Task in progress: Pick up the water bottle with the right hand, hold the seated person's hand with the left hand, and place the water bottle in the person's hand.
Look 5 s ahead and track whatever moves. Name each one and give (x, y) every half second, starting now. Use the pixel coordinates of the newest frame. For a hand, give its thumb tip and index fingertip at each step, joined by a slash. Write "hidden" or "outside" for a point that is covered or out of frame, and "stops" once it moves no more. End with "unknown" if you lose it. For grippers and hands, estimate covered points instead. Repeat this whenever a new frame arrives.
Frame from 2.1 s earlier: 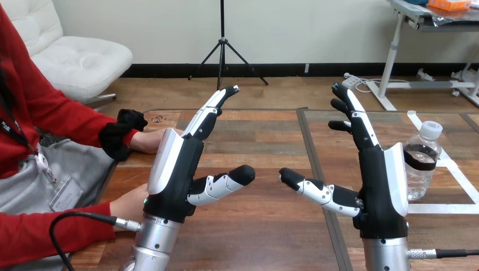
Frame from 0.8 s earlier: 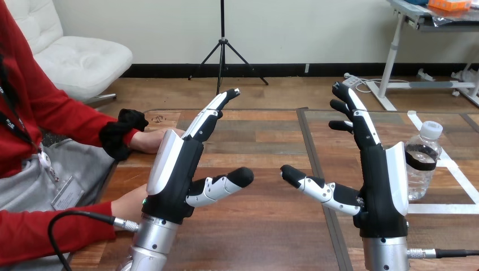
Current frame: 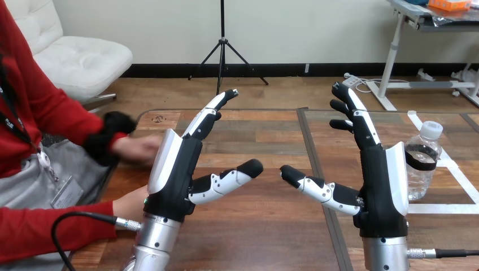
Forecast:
left robot hand: (261, 165)/(237, 91) (267, 171)/(236, 90) (270, 180)/(236, 89) (270, 177)/(234, 88) (266, 172)/(235, 88) (257, 170)/(236, 90) (251, 170)/(232, 91) (250, 171)/(224, 89) (247, 173)/(217, 88) (242, 175)/(210, 88) (238, 177)/(204, 89)
right robot hand: (282, 170)/(335, 85) (282, 170)/(335, 85) (282, 170)/(335, 85) (283, 170)/(336, 85) (283, 170)/(337, 85) (286, 168)/(341, 83) (300, 164)/(364, 80) (325, 158)/(402, 78) (348, 153)/(434, 78) (365, 152)/(450, 82) (381, 151)/(466, 87)
human hand with ring on the left: (174, 182)/(171, 191) (173, 183)/(171, 192) (172, 183)/(171, 194) (168, 172)/(169, 182) (169, 167)/(171, 178) (164, 164)/(168, 174) (158, 161)/(165, 170) (159, 166)/(164, 176) (161, 173)/(165, 183) (168, 186)/(168, 196) (174, 198)/(171, 208)
human hand with black scrunchie on the right: (172, 144)/(168, 157) (133, 178)/(120, 191) (116, 187)/(105, 196) (94, 179)/(111, 180) (117, 164)/(131, 163) (122, 162)/(136, 160) (125, 159)/(135, 160) (134, 157)/(133, 164) (146, 152)/(138, 163) (167, 138)/(162, 150) (187, 125)/(185, 137)

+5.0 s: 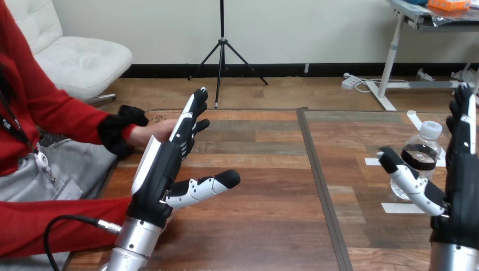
right robot hand: (380, 151)/(466, 86) (388, 155)/(472, 97) (392, 158)/(473, 105) (394, 159)/(473, 114) (397, 158)/(473, 124) (404, 151)/(478, 134) (406, 155)/(475, 141) (402, 155)/(465, 145) (398, 154)/(455, 149) (395, 154)/(451, 150) (392, 154)/(448, 151)
human hand with black scrunchie on the right: (187, 124)/(185, 137) (191, 134)/(187, 144) stops

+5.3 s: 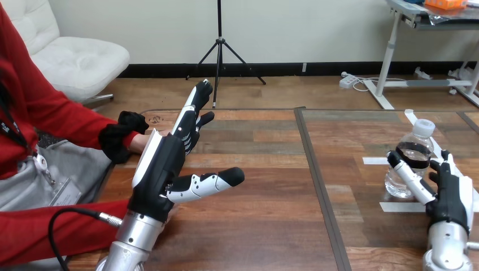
clear plastic water bottle: (410, 159) (409, 159) (408, 159) (408, 159) (408, 159) (406, 160) (404, 160) (400, 160) (387, 161) (381, 162) (381, 163)
left robot hand: (242, 174)/(206, 81) (243, 176)/(205, 81) (243, 178)/(205, 81) (243, 181)/(204, 82) (243, 183)/(203, 82) (242, 185)/(202, 83) (241, 187)/(202, 85) (241, 188)/(201, 86) stops
right robot hand: (390, 154)/(445, 152) (389, 152)/(444, 150) (388, 151)/(444, 148) (388, 148)/(443, 145) (387, 145)/(443, 140) (383, 146)/(439, 140) (378, 148)/(434, 142) (372, 150)/(427, 143) (366, 153)/(411, 145) (363, 154)/(400, 149) (363, 153)/(395, 152)

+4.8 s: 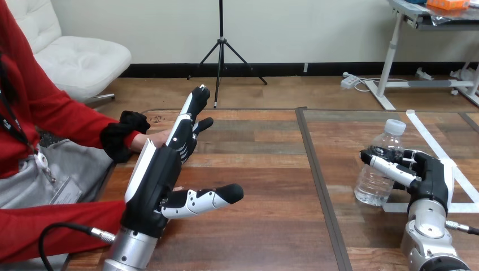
clear plastic water bottle: (381, 163) (382, 163) (380, 158) (374, 143) (364, 123) (353, 119) (342, 134) (334, 152) (332, 147) (329, 143) (326, 128)
left robot hand: (242, 192)/(203, 86) (242, 191)/(204, 86) (244, 191)/(206, 86) (247, 190)/(209, 86) (248, 190)/(210, 89) (244, 193)/(208, 98) (230, 197)/(198, 106) (209, 203)/(183, 113) (189, 216)/(173, 123) (169, 229)/(162, 133) (152, 232)/(155, 137)
right robot hand: (362, 153)/(395, 152) (364, 153)/(396, 153) (362, 149)/(394, 148) (356, 135)/(389, 130) (346, 117)/(379, 105) (334, 115)/(367, 99) (325, 130)/(357, 113) (318, 147)/(349, 130) (315, 143)/(347, 125) (313, 140)/(345, 120) (309, 127)/(343, 103)

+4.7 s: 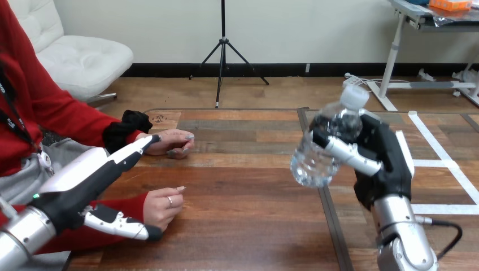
clear plastic water bottle: (329, 138) (324, 122) (322, 123) (321, 124) (323, 115) (324, 110) (326, 105) (328, 100) (327, 98) (327, 95) (324, 96)
left robot hand: (160, 234)/(159, 138) (147, 230)/(153, 136) (142, 239)/(157, 150) (138, 249)/(156, 166) (132, 253)/(147, 174) (128, 252)/(143, 176) (125, 250)/(140, 178) (122, 249)/(136, 180) (127, 244)/(143, 181) (132, 240)/(151, 183) (134, 240)/(153, 186)
right robot hand: (311, 135)/(345, 113) (308, 122)/(341, 97) (305, 123)/(338, 97) (305, 124)/(338, 99) (306, 116)/(339, 89) (307, 111)/(341, 83) (308, 106)/(344, 77) (309, 101)/(346, 70) (308, 99)/(345, 68) (308, 98)/(345, 66) (305, 98)/(342, 67)
human hand with ring on the left: (186, 188)/(182, 199) (186, 188)/(182, 199) (186, 188)/(182, 199) (186, 188)/(182, 199) (186, 188)/(182, 199) (187, 191)/(183, 202) (189, 193)/(184, 204) (190, 196)/(185, 207) (195, 200)/(188, 210) (199, 204)/(192, 213) (200, 205)/(193, 214)

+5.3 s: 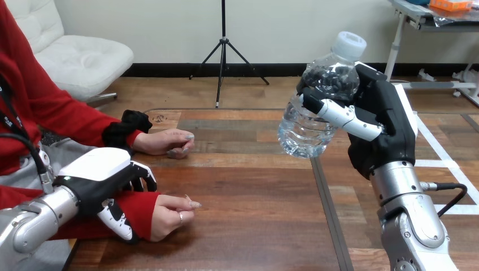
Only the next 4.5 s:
clear plastic water bottle: (321, 97) (322, 95) (322, 93) (323, 91) (322, 91) (321, 91) (316, 100) (308, 114) (300, 129) (293, 145)
left robot hand: (135, 240)/(153, 189) (138, 243)/(156, 188) (140, 245)/(158, 188) (142, 246)/(159, 188) (142, 246)/(162, 189) (142, 246)/(165, 189) (146, 247)/(168, 189) (152, 249)/(172, 189) (158, 251)/(176, 189) (168, 241)/(183, 180)
right robot hand: (302, 99)/(339, 67) (304, 95)/(340, 65) (305, 91)/(341, 62) (305, 89)/(341, 61) (305, 90)/(341, 61) (304, 91)/(340, 61) (299, 100)/(334, 71) (292, 114)/(325, 87) (286, 128)/(316, 103) (277, 145)/(308, 119)
human hand with ring on the left: (201, 205)/(193, 214) (202, 205)/(194, 214) (203, 206)/(195, 214) (205, 207)/(197, 215) (207, 208)/(199, 217) (210, 210)/(202, 219) (213, 211)/(205, 220) (217, 210)/(209, 219) (220, 209)/(213, 218) (228, 199)/(224, 208)

